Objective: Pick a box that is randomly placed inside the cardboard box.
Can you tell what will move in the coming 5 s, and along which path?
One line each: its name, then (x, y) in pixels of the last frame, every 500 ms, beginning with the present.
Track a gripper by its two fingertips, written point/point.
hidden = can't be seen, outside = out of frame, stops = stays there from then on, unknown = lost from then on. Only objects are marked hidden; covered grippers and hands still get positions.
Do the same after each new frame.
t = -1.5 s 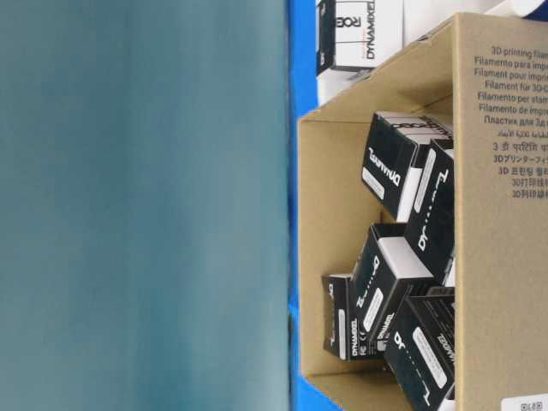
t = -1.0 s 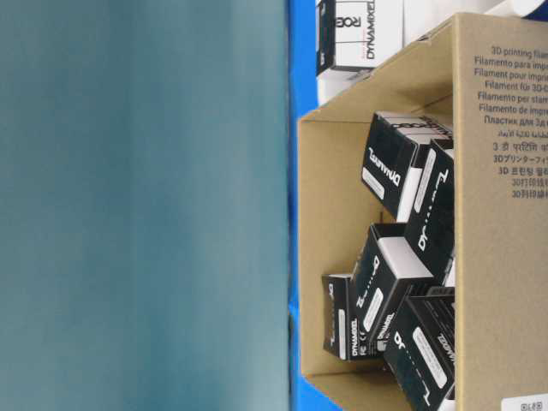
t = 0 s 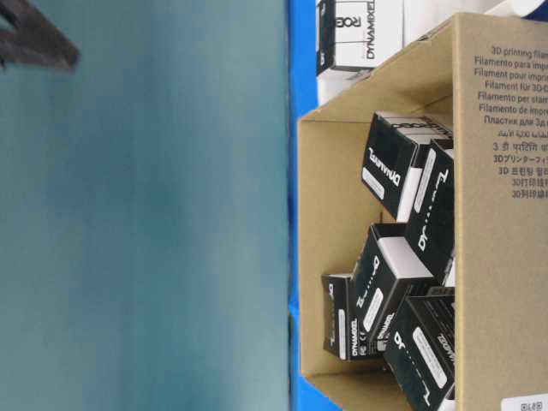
black and white Dynamixel box: (408, 164) (408, 164) (408, 164) (408, 164) (408, 164) (408, 168) (408, 174) (340, 179) (254, 184) hidden hidden
black robot gripper: (77, 54)/(74, 64) (171, 91)/(169, 103) (265, 128)/(264, 141) (327, 140)/(309, 172) (366, 134)/(318, 197) (404, 136)/(341, 210) (442, 145)/(375, 214) (367, 151)/(324, 203) (261, 157)/(249, 187) outside outside

